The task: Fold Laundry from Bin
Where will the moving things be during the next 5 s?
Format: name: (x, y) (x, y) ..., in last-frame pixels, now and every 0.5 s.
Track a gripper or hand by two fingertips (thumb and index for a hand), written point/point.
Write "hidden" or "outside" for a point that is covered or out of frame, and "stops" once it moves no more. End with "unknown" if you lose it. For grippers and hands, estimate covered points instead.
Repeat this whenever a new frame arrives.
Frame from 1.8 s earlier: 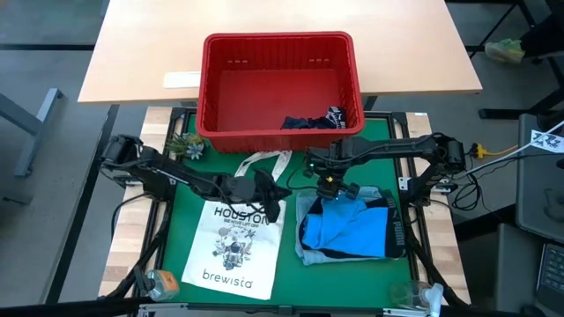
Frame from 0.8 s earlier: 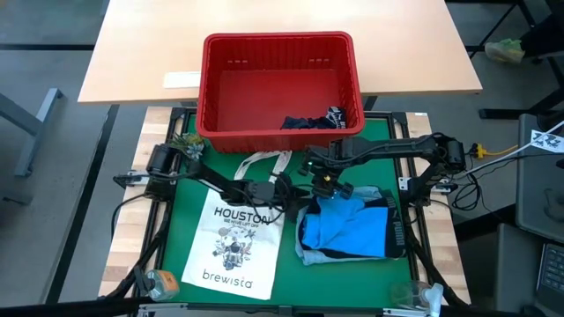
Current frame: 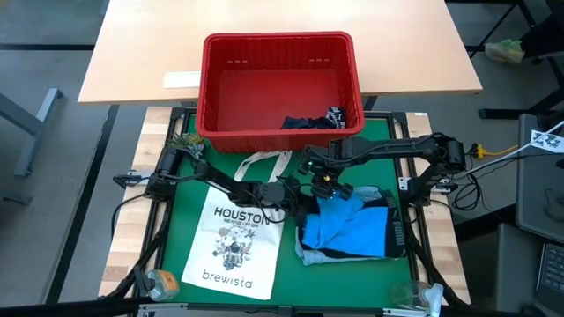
robot's left gripper: (318, 201)/(318, 202) (317, 203)/(317, 203) (317, 204)/(317, 204) (317, 204)/(317, 204) (316, 200)/(317, 203) (317, 197)/(319, 202) (325, 196)/(325, 200) (324, 208)/(323, 213) (324, 211)/(323, 215) (324, 210)/(323, 215) (323, 215)/(322, 220)
robot's right gripper: (316, 193)/(315, 192) (318, 194)/(316, 192) (323, 196)/(316, 191) (320, 194)/(320, 193) (336, 199)/(336, 199) (361, 216)/(361, 216) (388, 242)/(388, 242) (388, 261)/(388, 261) (385, 251)/(385, 251) (379, 245)/(378, 242) (386, 245)/(383, 237)

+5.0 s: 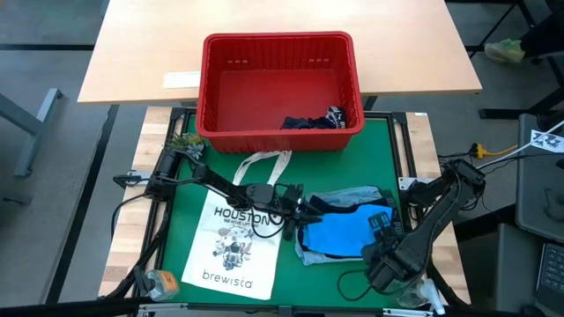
robot's left gripper: (323, 215)/(322, 220) (319, 218)/(319, 224) (312, 214)/(313, 219) (320, 212)/(320, 218) (316, 233)/(315, 239) (308, 234)/(308, 240) (309, 231)/(308, 238) (293, 215)/(292, 223) (292, 195)/(292, 202) (274, 160)/(276, 167) (266, 133)/(269, 139)
robot's right gripper: (386, 245)/(383, 237) (369, 227)/(366, 220) (385, 222)/(383, 215) (380, 229)/(377, 222) (366, 247)/(364, 239) (368, 253)/(365, 245) (373, 253)/(369, 245) (340, 218)/(338, 210) (304, 135)/(303, 128) (310, 71)/(312, 63) (317, 58)/(321, 46)

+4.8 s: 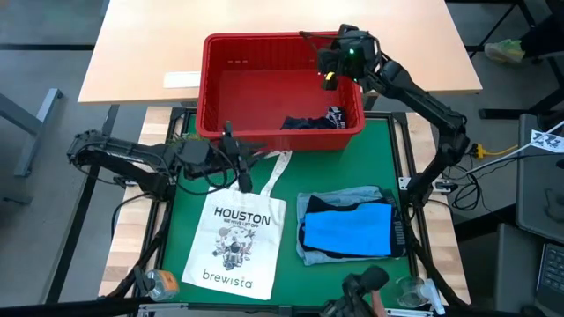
navy Puma boxer briefs: (330, 121) (330, 121) (330, 121) (330, 121) (330, 121) (330, 121) (330, 121) (329, 120) (324, 113) (319, 106) (312, 96)
hand on the right: (363, 310)/(375, 291) (339, 304)/(357, 292) (315, 298)/(339, 293) (334, 303)/(356, 298) (346, 305)/(363, 300) (343, 307)/(362, 302) (347, 308)/(363, 303) (349, 308)/(365, 304) (348, 306)/(364, 303) stops
robot's left gripper: (269, 146)/(271, 152) (264, 122)/(267, 127) (261, 109)/(265, 113) (267, 109)/(270, 112) (268, 108)/(271, 111) (272, 105)/(275, 108) (273, 106)/(276, 110) (273, 106)/(276, 110) (273, 106)/(276, 110) (273, 106)/(276, 110) (270, 100)/(274, 103)
robot's right gripper: (321, 55)/(324, 46) (306, 72)/(309, 57) (300, 73)/(306, 63) (315, 91)/(319, 82) (328, 96)/(331, 85) (328, 111)/(331, 101) (334, 123)/(336, 114) (334, 121)/(335, 117) (333, 114)/(333, 114) (321, 77)/(321, 77) (314, 64)/(314, 64)

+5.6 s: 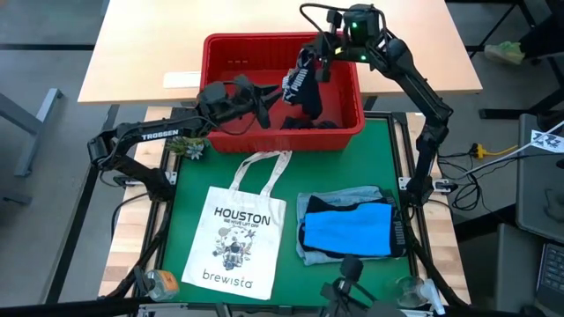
navy Puma boxer briefs: (303, 86) (311, 87) (307, 84) (309, 83) (313, 84) (312, 84) (308, 84) (308, 85) (308, 80) (305, 73) (299, 76)
robot's left gripper: (279, 86)/(282, 92) (279, 83)/(283, 90) (280, 91)/(285, 97) (279, 98)/(283, 106) (276, 93)/(280, 102) (279, 85)/(283, 94) (287, 84)/(291, 93) (285, 79)/(290, 88) (292, 88)/(292, 89) (278, 72)/(278, 72) (246, 54)/(246, 54)
robot's right gripper: (304, 45)/(304, 45) (313, 43)/(313, 43) (313, 35)/(313, 34) (313, 34)/(313, 34) (313, 34)/(313, 34) (313, 34)/(313, 34) (313, 34)/(313, 34) (312, 35)/(312, 35) (312, 35)/(312, 35) (331, 21)/(331, 21) (343, 12)/(343, 12)

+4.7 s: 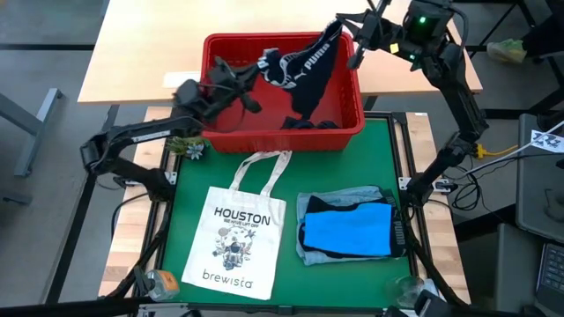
navy Puma boxer briefs: (304, 70) (294, 81) (282, 94) (258, 107) (226, 131) (208, 163) (201, 182) (194, 201) (195, 203) (198, 199) (201, 196)
robot's left gripper: (264, 62)/(264, 62) (244, 56)/(244, 56) (234, 56)/(234, 56) (201, 59)/(201, 59) (167, 73)/(167, 73) (145, 99)/(145, 99) (150, 114)/(150, 114) (157, 143)/(157, 143) (154, 160)/(154, 160) (154, 166)/(154, 166) (193, 165)/(193, 165)
robot's right gripper: (337, 14)/(337, 14) (346, 14)/(346, 14) (332, 49)/(332, 48) (311, 96)/(311, 96) (288, 153)/(288, 153) (267, 211)/(267, 211) (227, 251)/(227, 250) (226, 295)/(226, 295) (219, 305)/(219, 305) (219, 280)/(219, 280) (222, 211)/(222, 211)

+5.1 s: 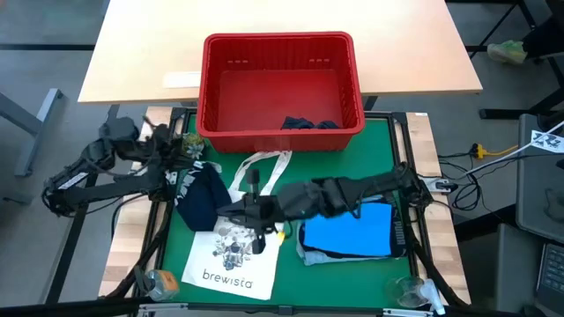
navy Puma boxer briefs: (202, 195) (218, 202) (234, 205) (239, 205) (243, 205) stops
robot's left gripper: (199, 164)/(199, 164) (246, 168)/(246, 168) (290, 180)/(290, 180) (303, 188)/(304, 193) (302, 170)/(302, 179) (290, 183)/(292, 191) (262, 178)/(264, 183) (224, 184)/(229, 190) (220, 187)/(225, 191) (227, 196)/(232, 200) (229, 199)/(231, 200)
robot's right gripper: (219, 213)/(219, 213) (237, 204)/(237, 204) (273, 197)/(273, 197) (287, 204)/(287, 204) (296, 205)/(296, 205) stops

